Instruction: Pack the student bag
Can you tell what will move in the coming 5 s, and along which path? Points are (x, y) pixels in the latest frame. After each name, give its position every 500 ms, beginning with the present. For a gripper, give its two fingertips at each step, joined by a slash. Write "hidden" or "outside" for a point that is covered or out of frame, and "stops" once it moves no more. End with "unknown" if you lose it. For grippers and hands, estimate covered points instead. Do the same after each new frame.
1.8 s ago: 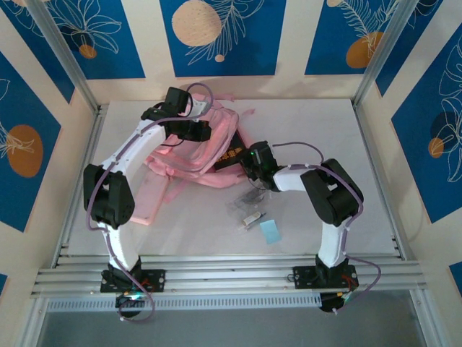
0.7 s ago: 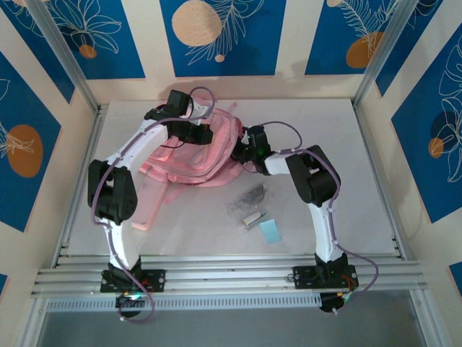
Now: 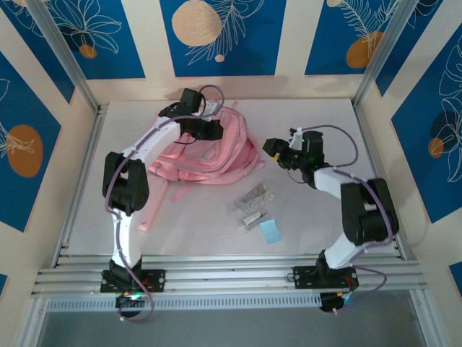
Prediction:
pink backpack: (205, 145) (228, 146) (230, 145) (228, 143) (228, 142) (229, 143) (230, 143) (230, 143) (233, 141) stops
robot's left gripper: (224, 136)/(224, 136) (244, 135)/(258, 136) (192, 159)/(213, 153) (190, 179)/(201, 170) (203, 166)/(203, 165) (206, 166)/(206, 166) (206, 165)/(206, 165) (205, 165)/(205, 165) (205, 163)/(205, 163) (198, 141)/(204, 135) (202, 163)/(212, 154)
robot's right gripper: (261, 145)/(268, 152) (279, 148)/(296, 157) (251, 174)/(271, 179) (231, 180)/(249, 183) (210, 195)/(224, 192) (208, 191)/(220, 187) (207, 180)/(213, 178) (216, 184)/(217, 184) (238, 198)/(240, 198) (238, 193)/(239, 193) (214, 187)/(215, 188)

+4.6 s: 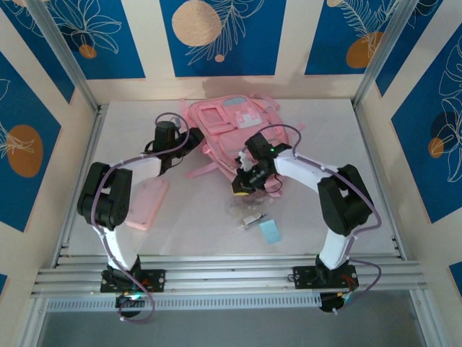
pink backpack: (237, 139) (234, 140) (232, 140) (229, 141) (226, 138) (223, 136) (221, 135) (222, 138) (224, 140) stops
robot's left gripper: (195, 142)/(203, 134) (207, 164)/(216, 155) (215, 166)/(215, 166) (206, 157)/(206, 156) (177, 151)/(194, 139) (175, 168)/(188, 152) (199, 165)/(199, 165) (198, 169)/(198, 169) (194, 165)/(195, 165) (194, 162)/(194, 162) (189, 161)/(189, 161)
robot's right gripper: (233, 193)/(234, 193) (212, 188)/(213, 188) (235, 202)/(236, 202) (260, 183)/(261, 183) (217, 176)/(218, 176) (194, 177)/(195, 177) (209, 192)/(210, 192) (252, 200)/(253, 200) (279, 174)/(280, 173) (279, 170)/(280, 170) (266, 169)/(273, 168)

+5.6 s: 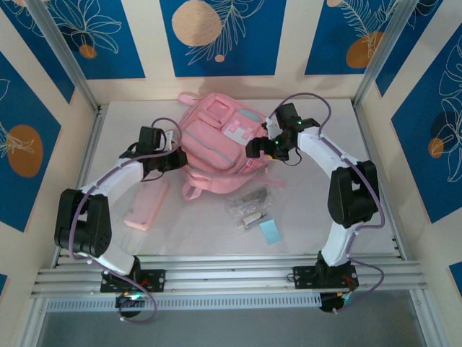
robot's left gripper: (187, 159)/(188, 159) (187, 161)/(188, 161) (186, 157)/(187, 157) (174, 129)/(189, 128) (193, 150)/(207, 149) (218, 159)/(230, 160) (229, 162)/(238, 156) (235, 161)/(244, 156) (228, 158)/(241, 158) (227, 159)/(241, 161) (228, 149)/(242, 153)
robot's right gripper: (249, 156)/(268, 157) (241, 146)/(260, 149) (231, 159)/(248, 163) (240, 156)/(258, 160) (257, 148)/(269, 156) (256, 146)/(257, 146) (255, 145)/(255, 146) (255, 146)/(255, 146) (252, 147)/(252, 147) stops

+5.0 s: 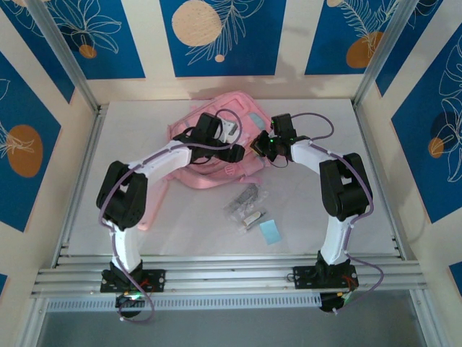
robot's left gripper: (228, 149)/(242, 153) (231, 156)/(241, 160) (227, 161)/(233, 164) (228, 161)/(234, 164) (229, 165)/(229, 165) (214, 171)/(214, 171) (214, 166)/(215, 166) (225, 157)/(225, 157) (218, 163)/(224, 168) (197, 163)/(210, 163) (206, 163)/(216, 161)
robot's right gripper: (251, 147)/(251, 147) (251, 147)/(251, 148) (251, 147)/(251, 148) (251, 147)/(251, 147) (253, 147)/(253, 147) (256, 146)/(256, 147) (258, 139)/(261, 143) (249, 147)/(255, 157) (241, 151)/(246, 158) (243, 153)/(244, 154) (244, 152)/(244, 153)

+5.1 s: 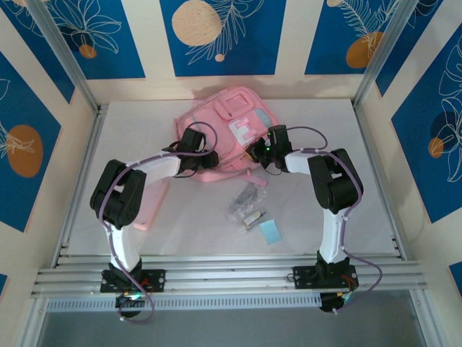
robot's left gripper: (208, 163)/(217, 161) (223, 169)/(233, 169) (216, 169)/(228, 170) (205, 162)/(220, 162) (214, 165)/(224, 164) (217, 170)/(225, 170) (216, 168)/(221, 168) (218, 165)/(220, 166) (215, 166)/(215, 166) (191, 160)/(191, 160) (205, 155)/(205, 155)
robot's right gripper: (245, 152)/(246, 152) (247, 151)/(247, 152) (245, 152)/(245, 152) (244, 153)/(244, 153) (244, 153)/(244, 153) (244, 153)/(244, 153) (244, 153)/(244, 153) (244, 153)/(244, 154) (245, 153)/(245, 153) (250, 153)/(250, 154) (255, 142)/(262, 150)

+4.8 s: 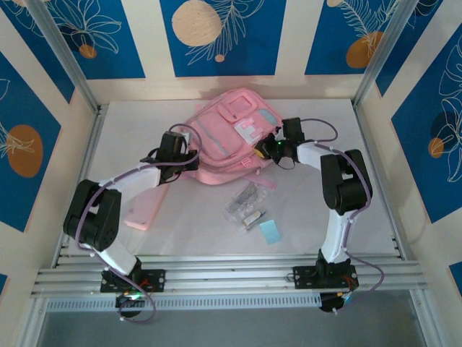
pink backpack: (232, 137) (240, 138) (245, 139) (248, 140) (250, 140) (246, 142) (241, 141) stops
robot's left gripper: (197, 158)/(197, 158) (217, 152)/(217, 152) (226, 156)/(226, 156) (212, 154)/(212, 154) (204, 148)/(204, 148) (221, 160)/(221, 160) (238, 159)/(239, 159) (234, 163)/(234, 163) (209, 152)/(209, 152) (192, 141)/(200, 140) (150, 164)/(176, 162)
robot's right gripper: (255, 149)/(256, 150) (253, 143)/(261, 153) (238, 158)/(241, 164) (243, 159)/(243, 160) (265, 155)/(265, 155) (280, 144)/(281, 144) (260, 150)/(268, 163) (254, 154)/(254, 154) (254, 154)/(254, 155) (247, 150)/(248, 151) (238, 152)/(253, 165)

